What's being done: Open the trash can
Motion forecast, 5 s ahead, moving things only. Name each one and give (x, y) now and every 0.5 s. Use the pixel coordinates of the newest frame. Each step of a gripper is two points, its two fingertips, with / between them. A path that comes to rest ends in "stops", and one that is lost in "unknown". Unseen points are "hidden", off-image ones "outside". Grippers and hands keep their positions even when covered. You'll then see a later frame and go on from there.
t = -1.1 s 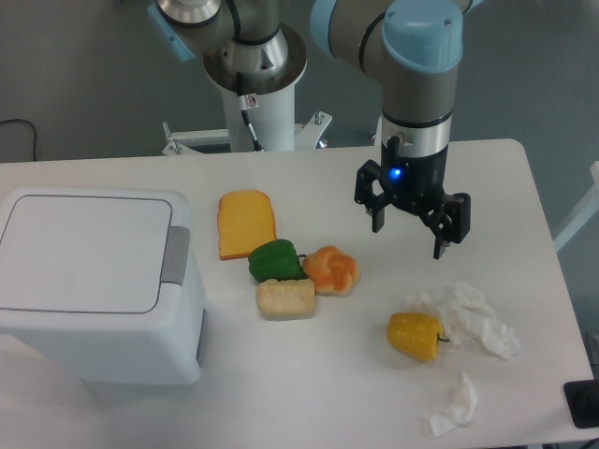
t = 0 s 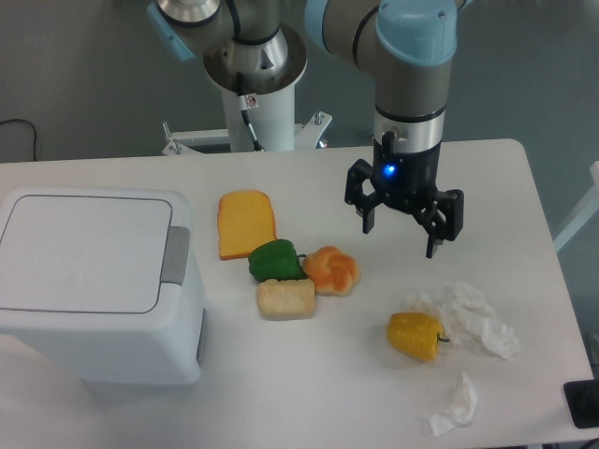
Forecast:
gripper: (430, 251)/(372, 229) (405, 264)/(343, 242) (389, 260)/(322, 246) (339, 256)/(271, 242) (295, 264)/(229, 249) (269, 268)/(204, 253) (263, 271)/(198, 255) (252, 277)/(188, 260) stops

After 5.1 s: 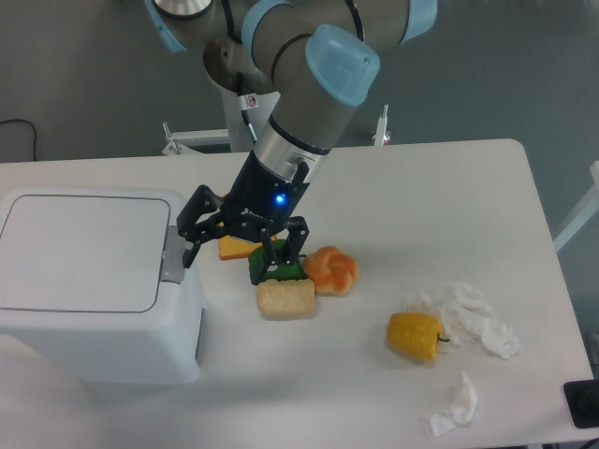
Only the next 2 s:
gripper: (252, 278)/(190, 262) (252, 278)/(190, 262) (263, 278)/(198, 261) (321, 270)/(251, 250) (371, 260)/(300, 243)

